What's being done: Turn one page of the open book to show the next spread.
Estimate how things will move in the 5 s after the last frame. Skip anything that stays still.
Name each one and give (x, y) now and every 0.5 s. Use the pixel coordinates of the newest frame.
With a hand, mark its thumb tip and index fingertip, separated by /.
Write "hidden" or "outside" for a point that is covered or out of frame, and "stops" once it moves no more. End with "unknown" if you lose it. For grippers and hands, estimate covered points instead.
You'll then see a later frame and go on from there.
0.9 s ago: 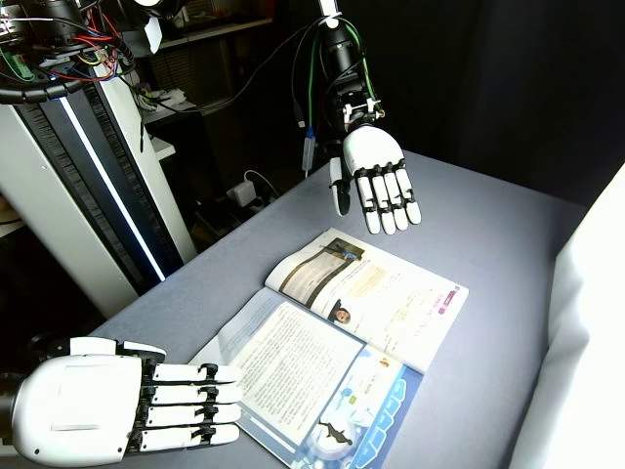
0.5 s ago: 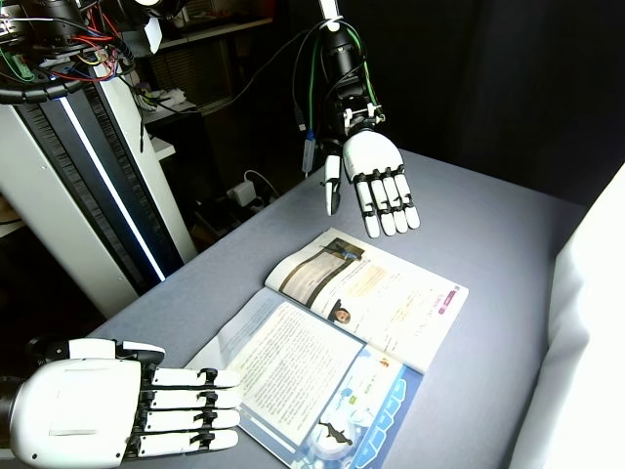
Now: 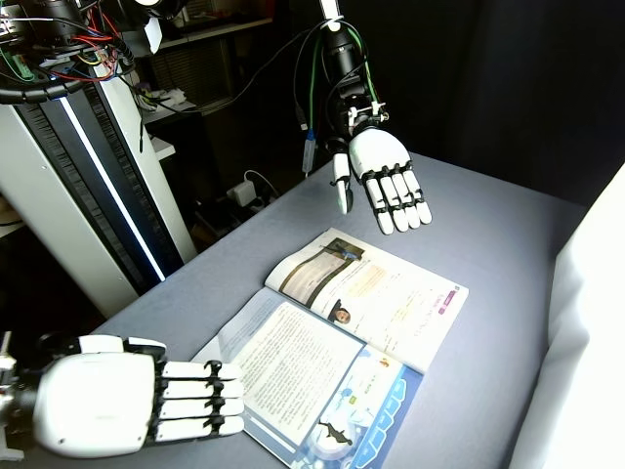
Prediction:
printed book page: (306, 381) (306, 381) (310, 379) (320, 373) (335, 356) (358, 325) (371, 305) (369, 294) stops
left white robot hand: (165, 348)/(240, 371) (164, 346)/(235, 369) (169, 344)/(238, 366) (184, 340)/(255, 359) (212, 329)/(282, 343) (252, 296)/(318, 301) (285, 251)/(340, 248) (311, 201)/(347, 192) (305, 159)/(341, 149) (280, 205)/(338, 192) (226, 282)/(305, 292)
right white robot hand: (346, 212)/(389, 233) (350, 211)/(391, 229) (353, 209)/(394, 224) (354, 205)/(397, 218) (355, 199)/(401, 210) (360, 189)/(409, 193) (366, 177)/(420, 176) (373, 166)/(431, 160) (376, 160)/(429, 160) (364, 169)/(421, 161) (349, 183)/(408, 181)

